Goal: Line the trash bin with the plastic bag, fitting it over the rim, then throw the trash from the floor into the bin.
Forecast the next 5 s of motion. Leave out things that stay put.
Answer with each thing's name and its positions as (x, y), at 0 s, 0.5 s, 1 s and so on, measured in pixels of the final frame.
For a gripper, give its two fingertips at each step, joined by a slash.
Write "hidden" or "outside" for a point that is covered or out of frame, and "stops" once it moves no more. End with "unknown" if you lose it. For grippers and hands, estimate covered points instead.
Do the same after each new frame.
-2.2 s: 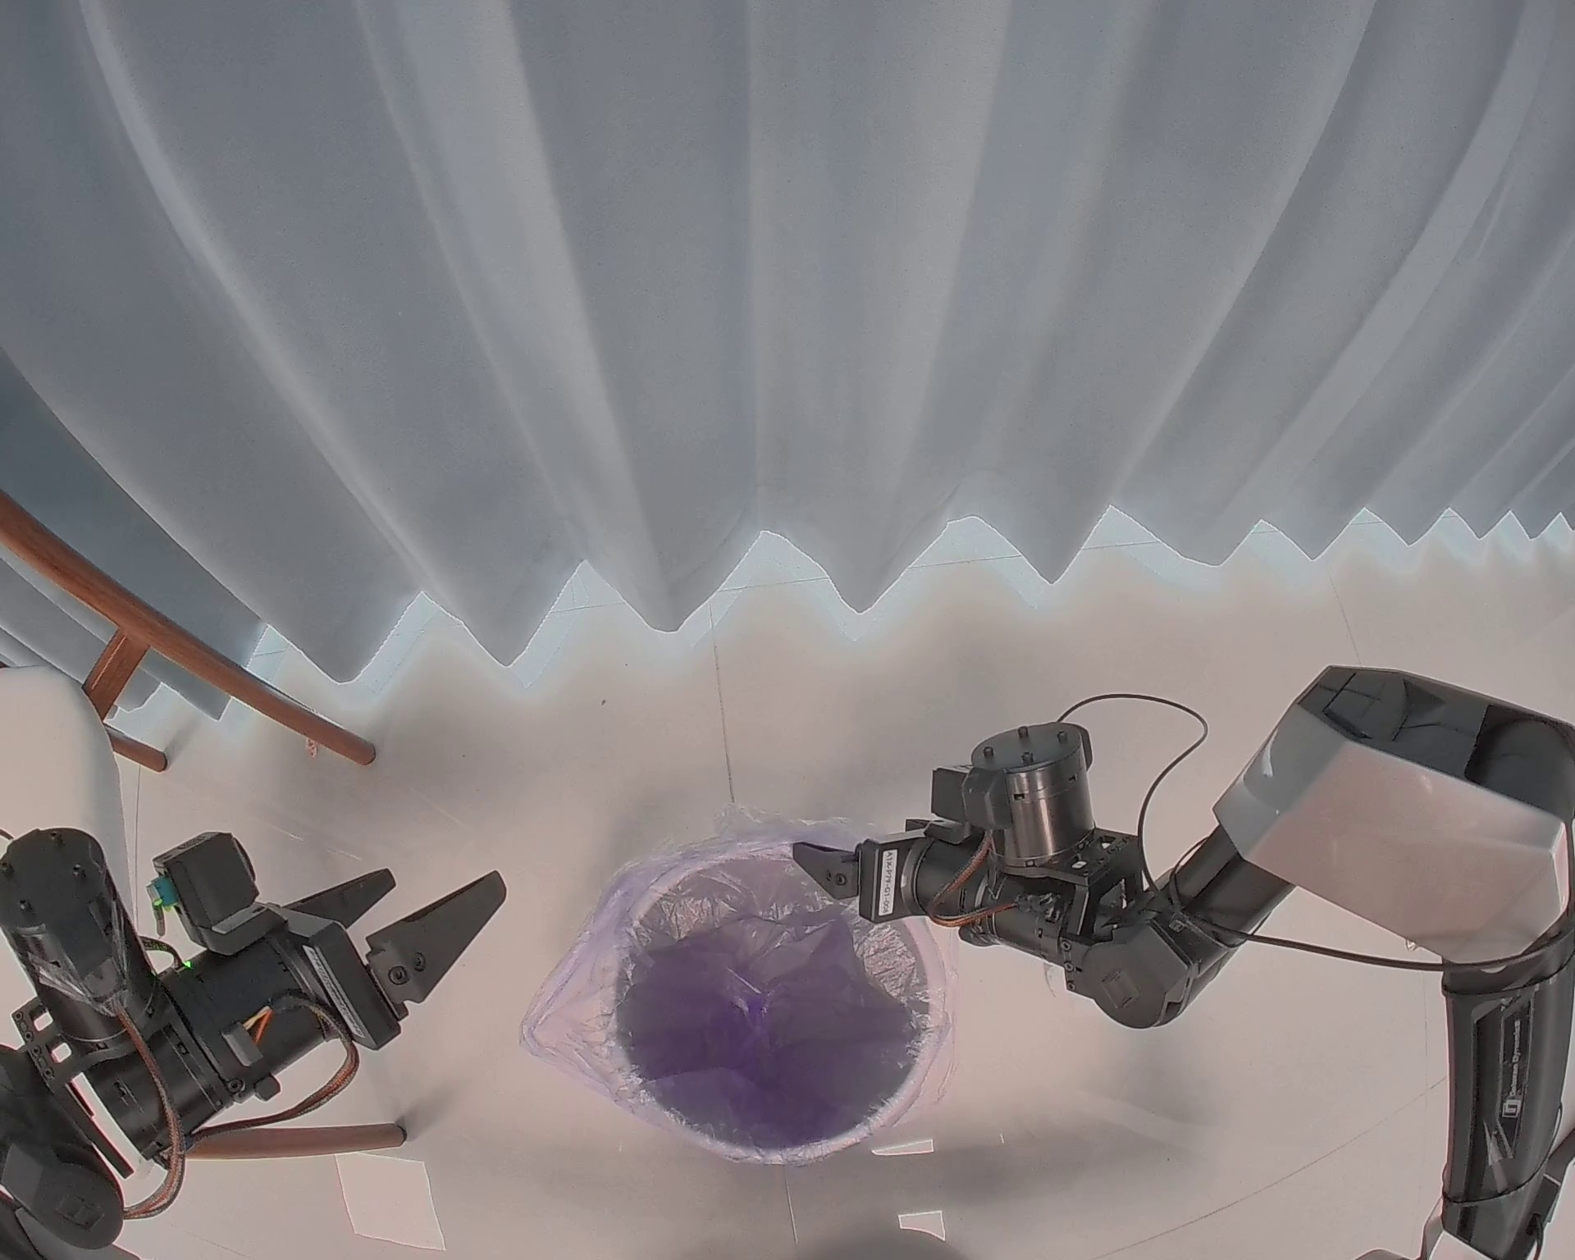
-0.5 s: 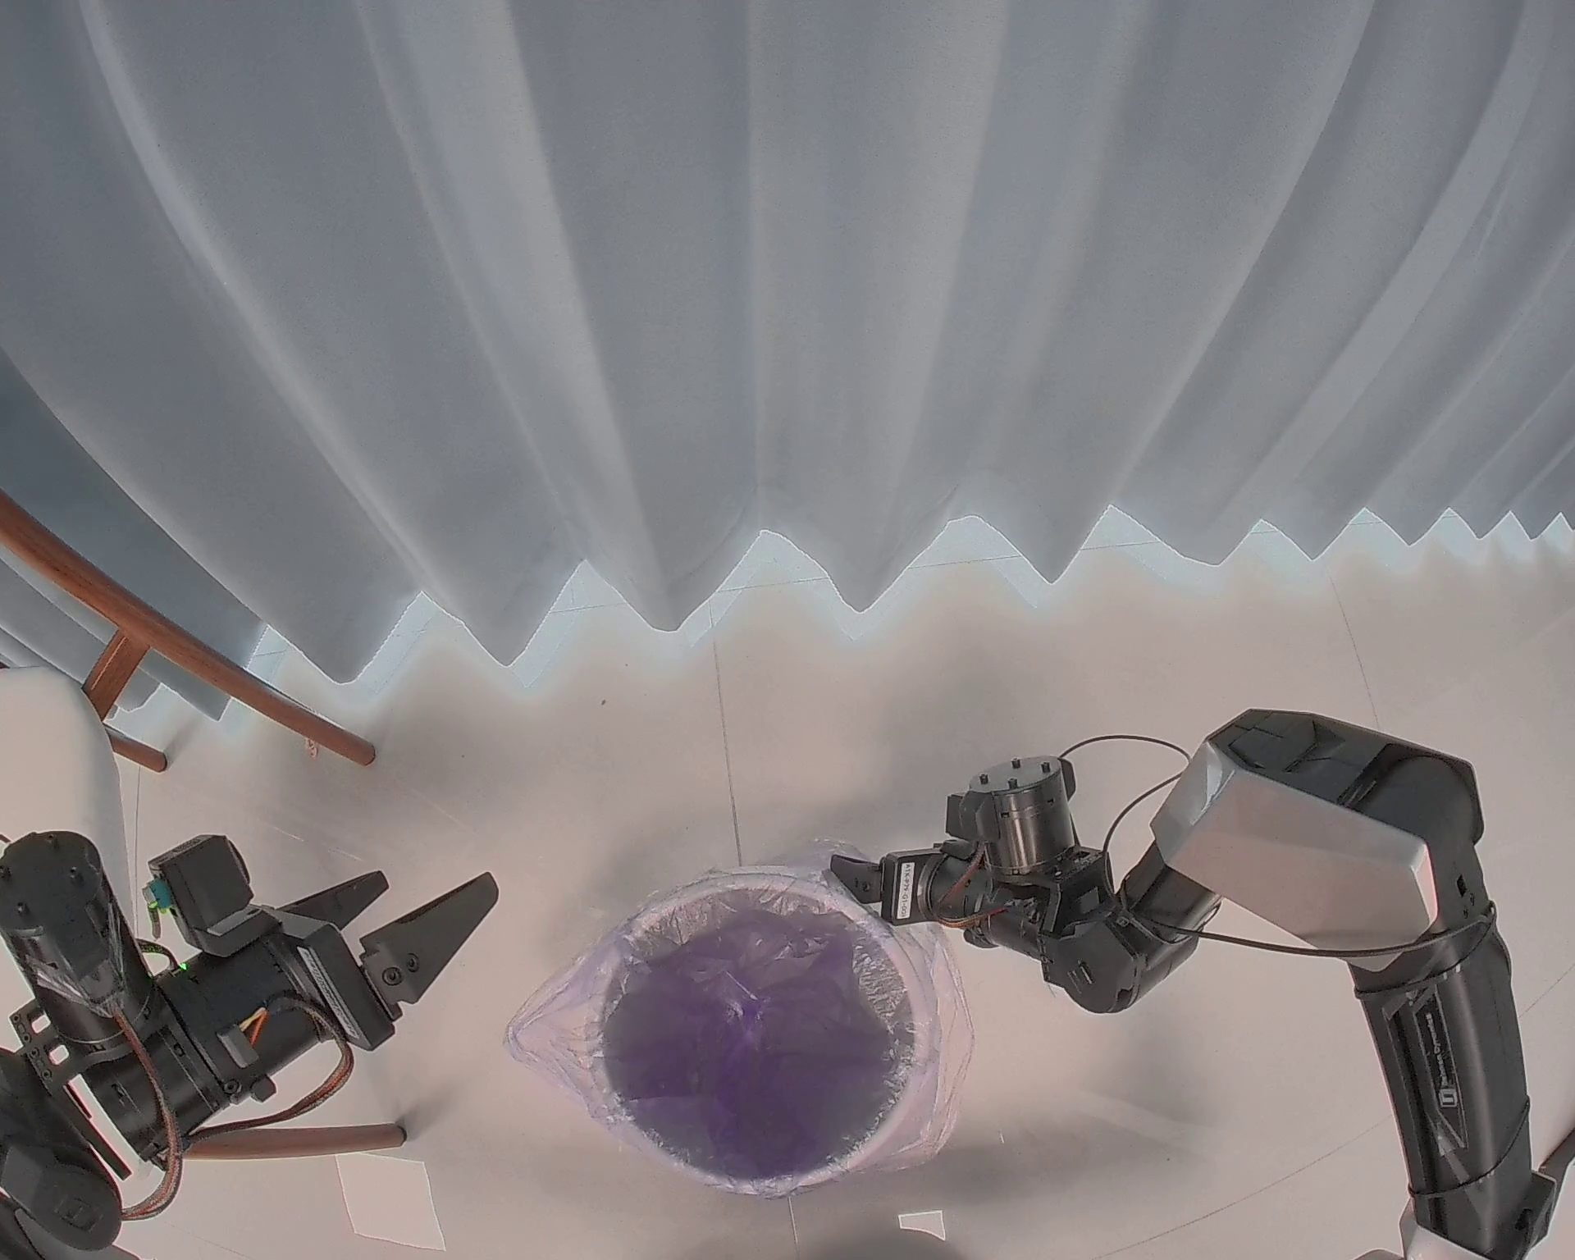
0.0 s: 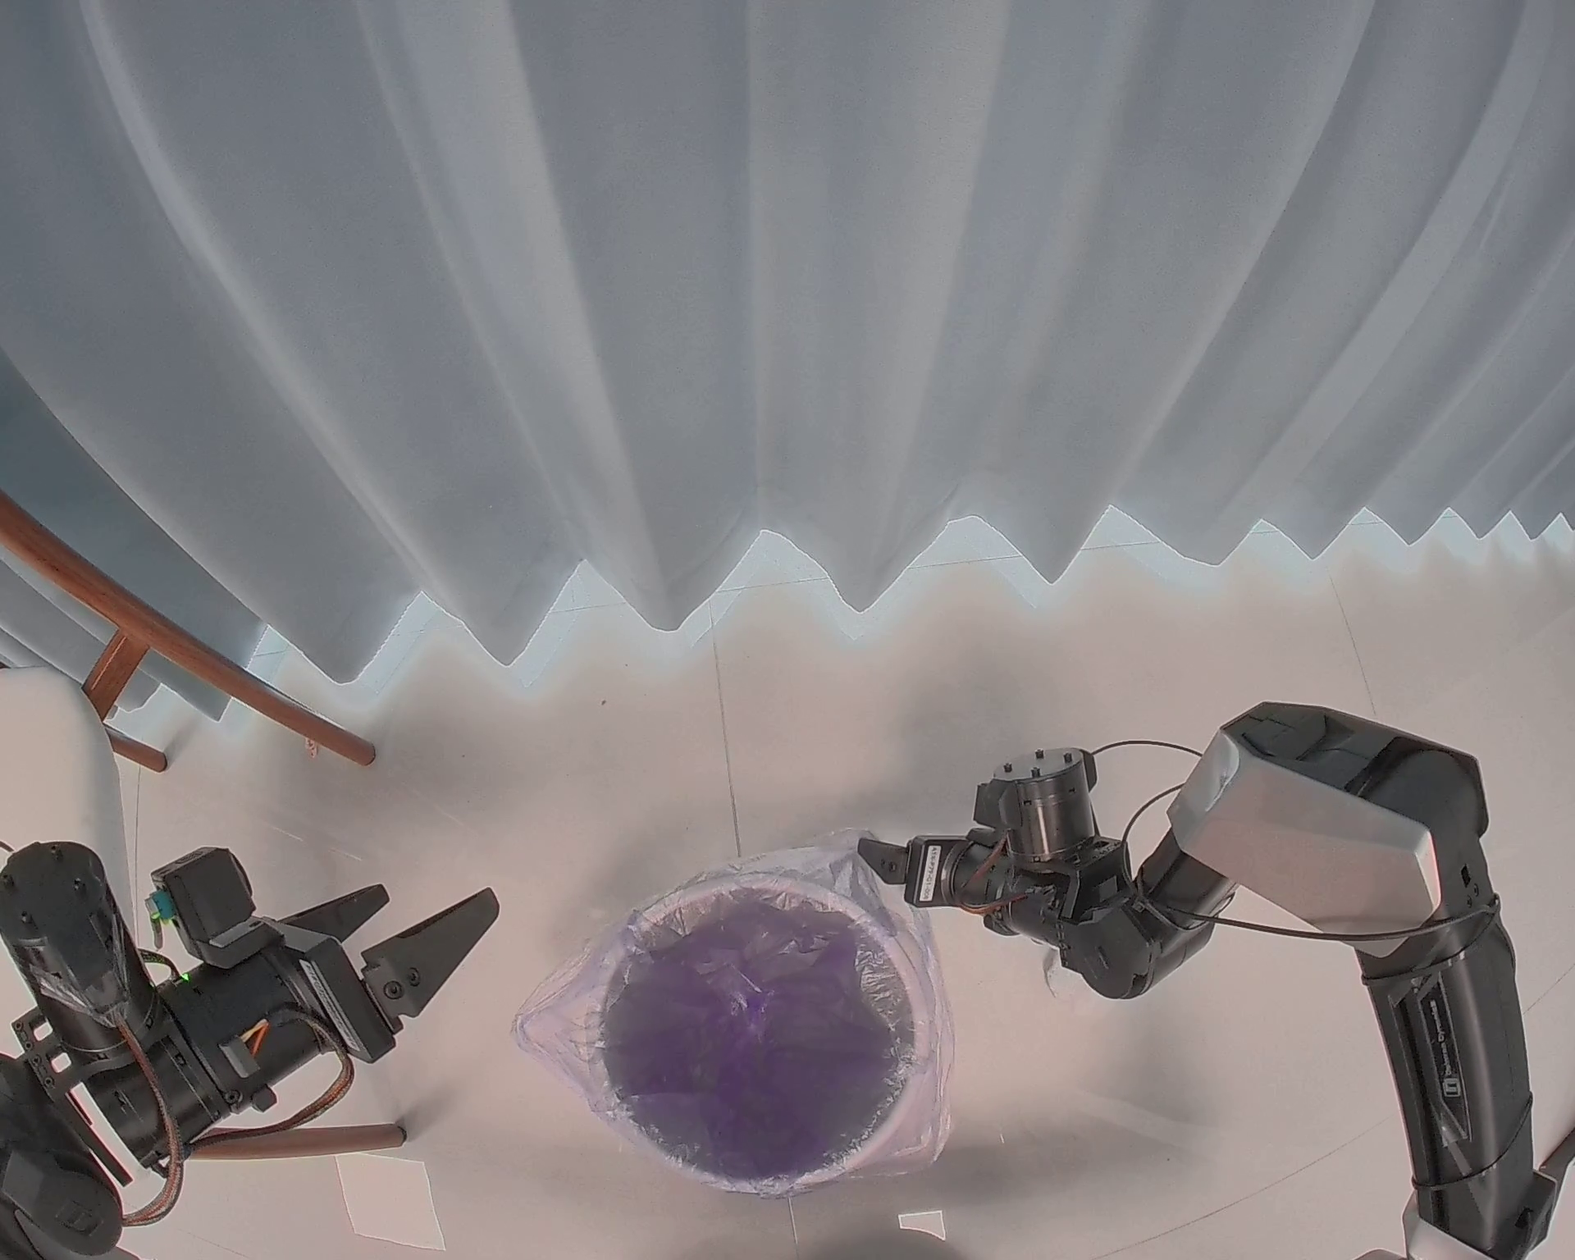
purple plastic bag: (746, 1021) (746, 1016) (746, 1016) (733, 932) (674, 893) (662, 884) (704, 898) stops
round trash bin: (756, 1034) (756, 1034) (756, 1034) (739, 945) (679, 903) (664, 893) (709, 906) stops
crumpled white paper: (1100, 948) (1100, 948) (1100, 948) (1086, 886) (1041, 859) (1031, 852) (1063, 864) (1080, 838) (1098, 812) (1184, 800) (1196, 803)
robot's left gripper: (387, 896)/(491, 906) (384, 912)/(484, 919) (368, 916)/(461, 922) (361, 913)/(447, 918) (343, 903)/(427, 902) (307, 918)/(392, 918) (303, 913)/(388, 916) (296, 906)/(383, 915) (282, 897)/(373, 912) (251, 881)/(341, 893) (228, 864)/(318, 878)
robot's right gripper: (868, 850)/(963, 850) (873, 797)/(963, 842) (1043, 727)/(1126, 788) (1135, 719)/(1216, 762) (1114, 758)/(1192, 792) (1058, 796)/(1137, 830) (1047, 796)/(1123, 831) (1086, 824)/(1092, 827) (1126, 758)/(1132, 763) (1223, 708)/(1228, 714) (1293, 751)/(1298, 756)

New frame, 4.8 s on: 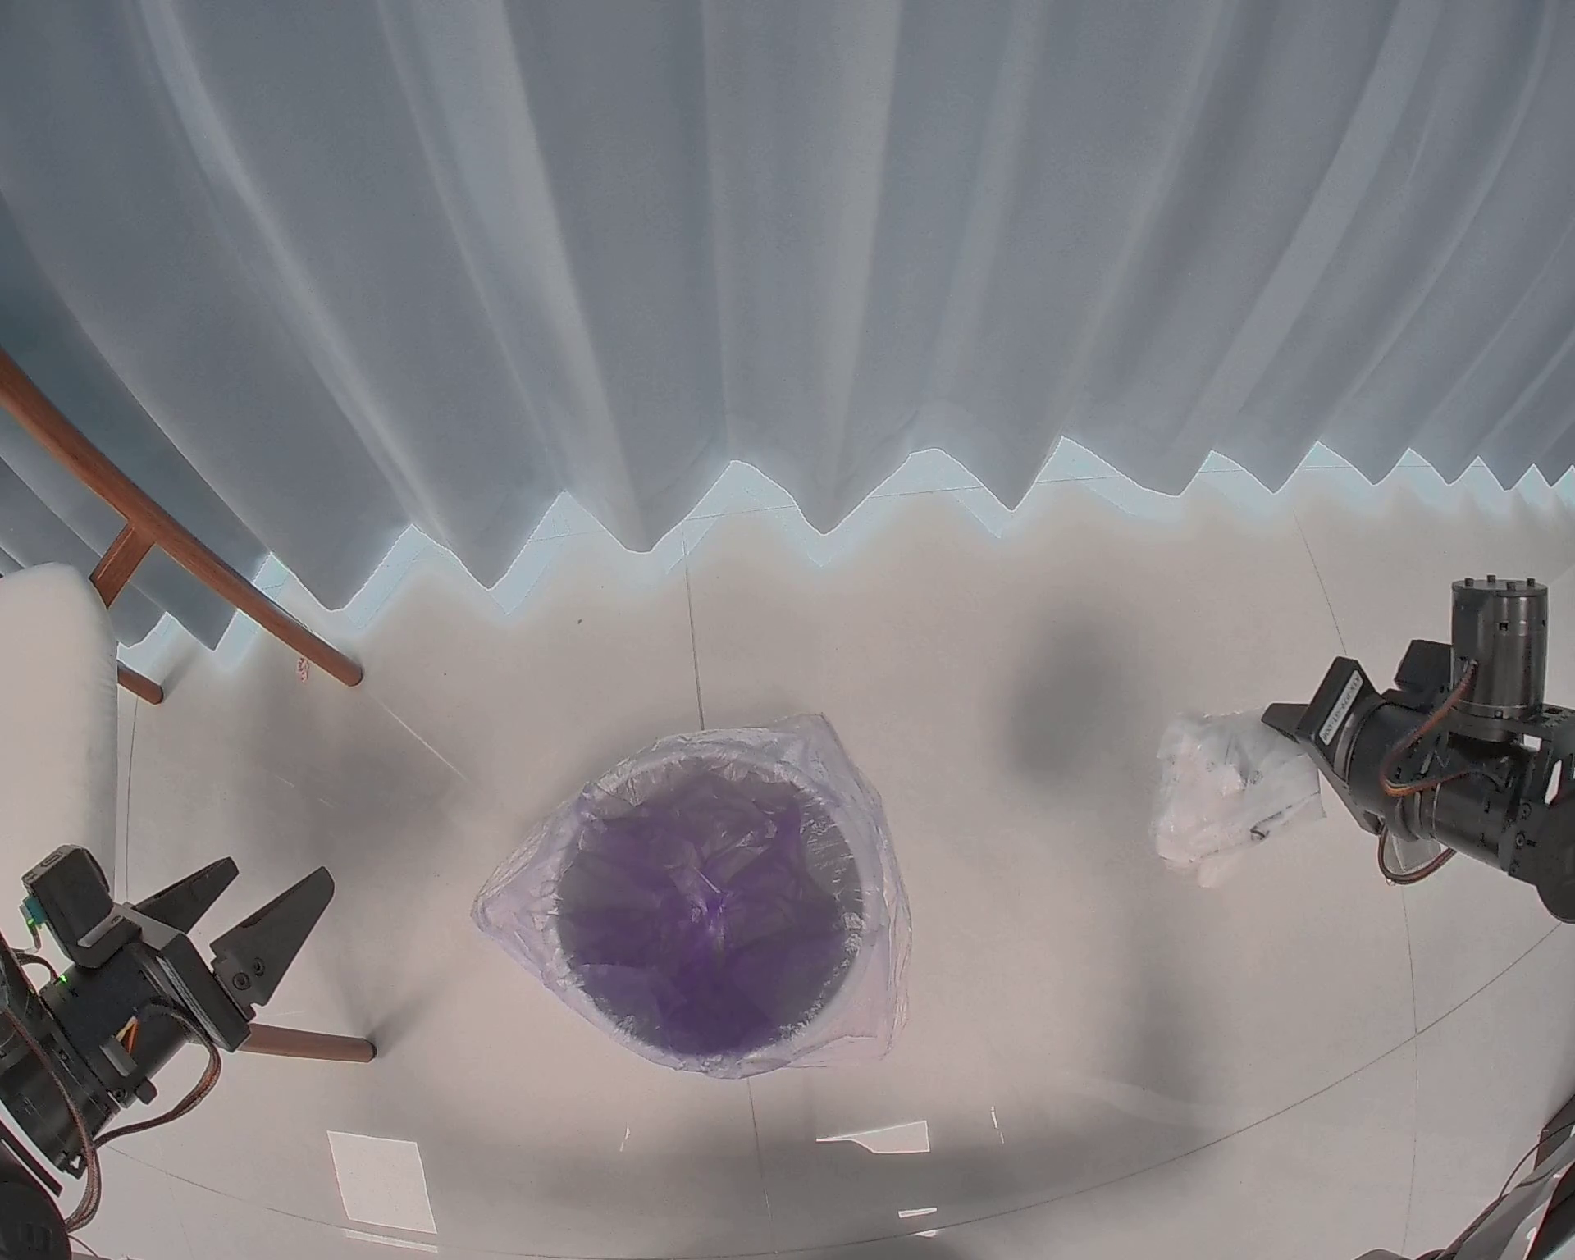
crumpled white paper: (1235, 792) (1136, 819) (1037, 845) (938, 871) (836, 846) (774, 836) (743, 852) (719, 871) (703, 881) (709, 879) (716, 877)
robot's left gripper: (235, 868)/(326, 883) (212, 859)/(302, 870) (192, 861)/(281, 868) (162, 913)/(251, 931) (153, 1038)/(250, 1088) (105, 1065)/(227, 1147) (30, 1042)/(138, 1080) (88, 1054)/(214, 1144) (67, 1044)/(190, 1122) (84, 1055)/(205, 1135) (80, 1054)/(199, 1130)
robot's right gripper: (1272, 721)/(1277, 727) (1270, 800)/(1276, 803) (1135, 795)/(1142, 796) (969, 807)/(976, 806) (858, 782)/(867, 780) (791, 784)/(800, 781) (762, 812)/(771, 808) (736, 825)/(744, 821) (713, 844)/(721, 840) (706, 850)/(714, 847) (716, 862)/(723, 859)

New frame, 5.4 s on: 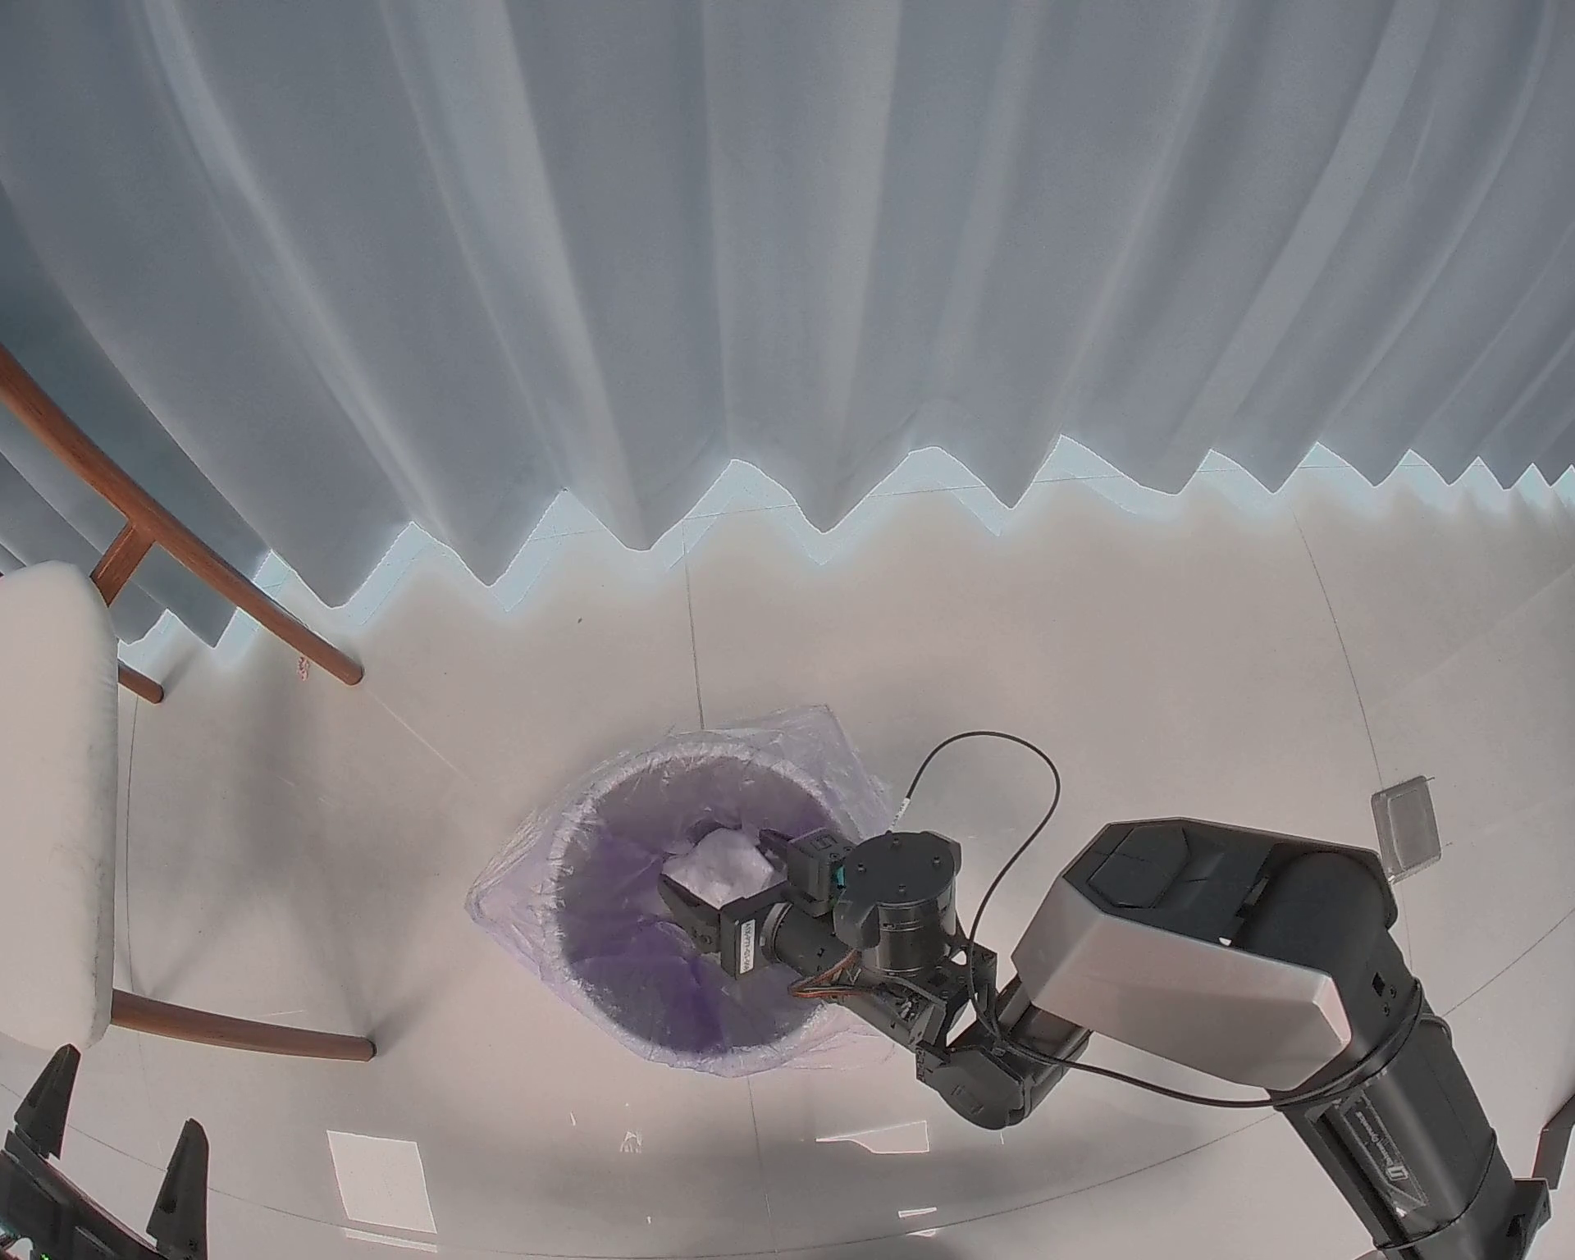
robot's right gripper: (669, 882)/(768, 842) (664, 883)/(771, 840) (676, 837)/(789, 795) (792, 748)/(910, 713) (1033, 648)/(1145, 627) (1182, 590)/(1283, 587) (1317, 587)/(1407, 599) (1429, 657)/(1511, 667) (1517, 704)/outside (1508, 898)/outside (1488, 1029)/(1569, 990)

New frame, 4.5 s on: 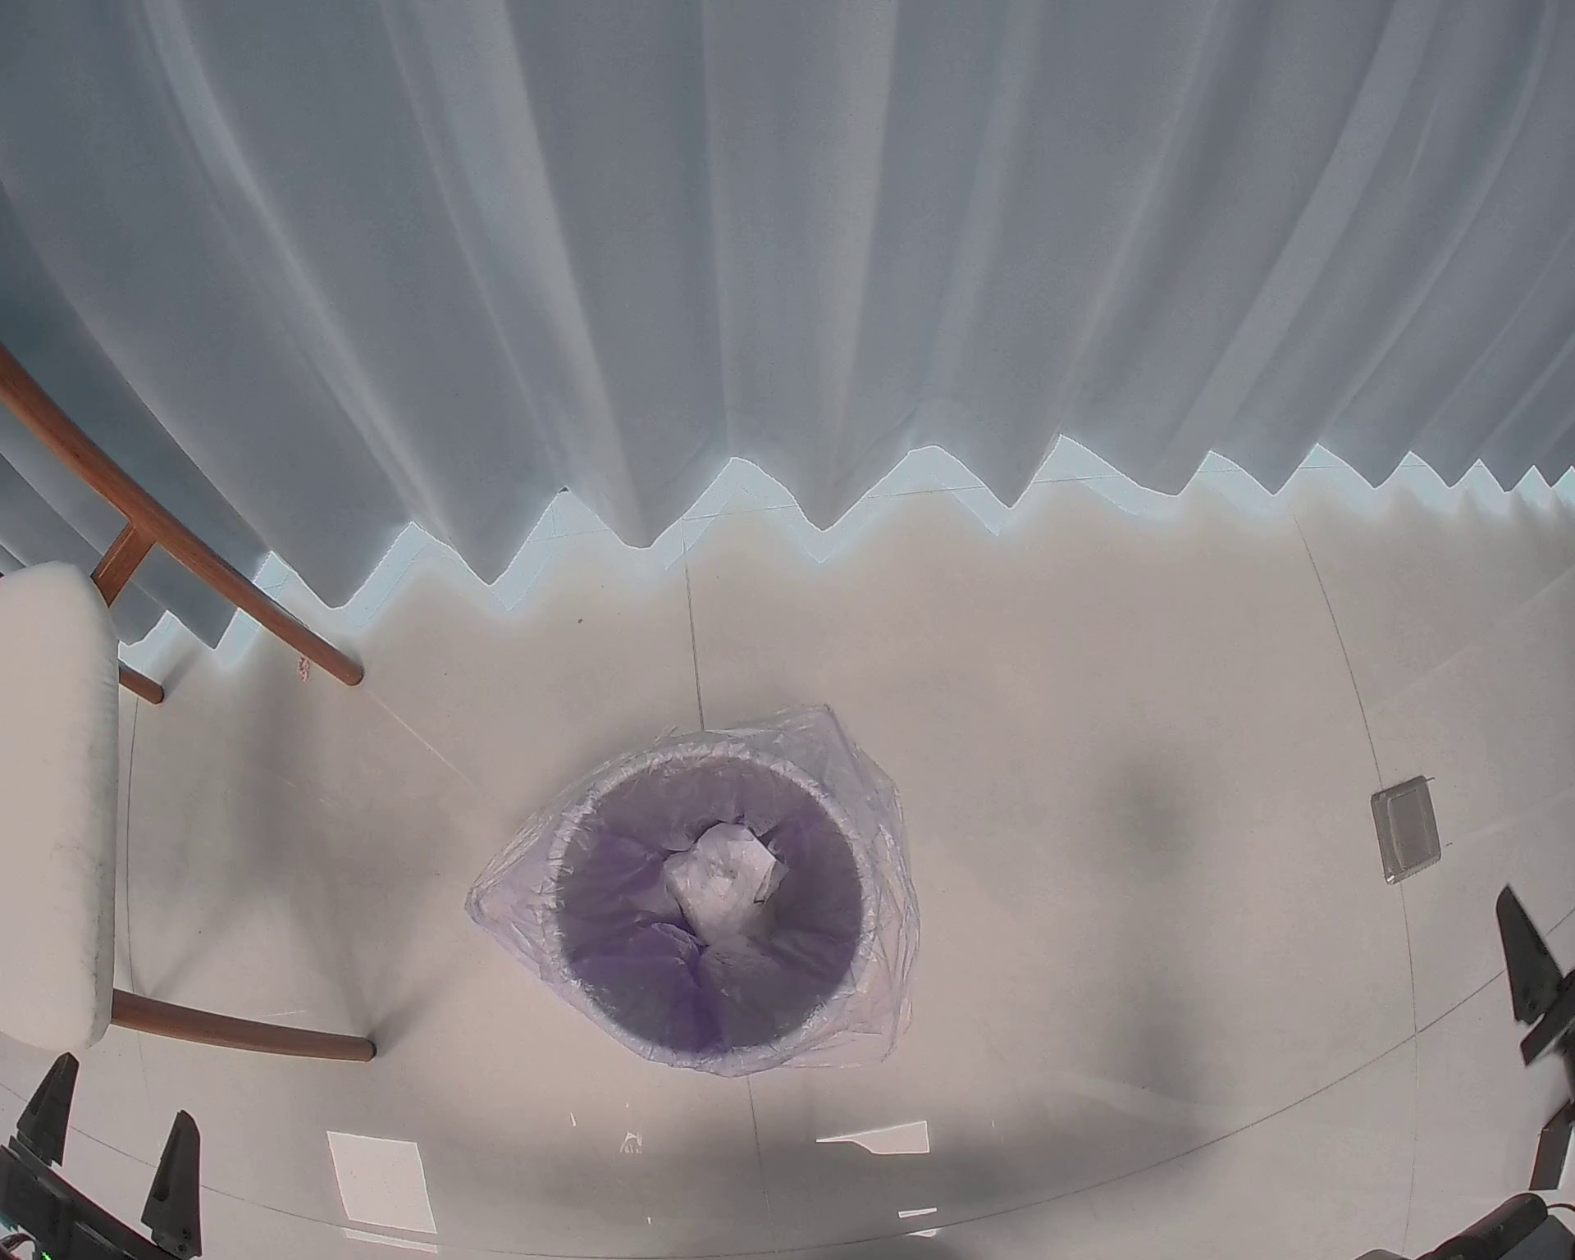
purple plastic bag: (706, 893) (706, 893) (706, 893) (706, 893) (703, 892) (768, 889) (872, 891) (1018, 907) (1145, 928) (1070, 913) (998, 890)
round trash bin: (709, 906) (709, 906) (709, 906) (709, 906) (706, 903) (775, 901) (886, 902) (1039, 915) (1172, 933) (1095, 921) (1021, 900)
crumpled white paper: (721, 874) (721, 874) (721, 874) (721, 874) (718, 872) (774, 871) (867, 872) (1003, 885) (1121, 903) (1051, 892) (981, 872)
robot's right gripper: (1508, 898)/outside (1488, 1029)/(1569, 990) (1458, 1066)/(1548, 1000) (1474, 1050)/(1561, 995) stops

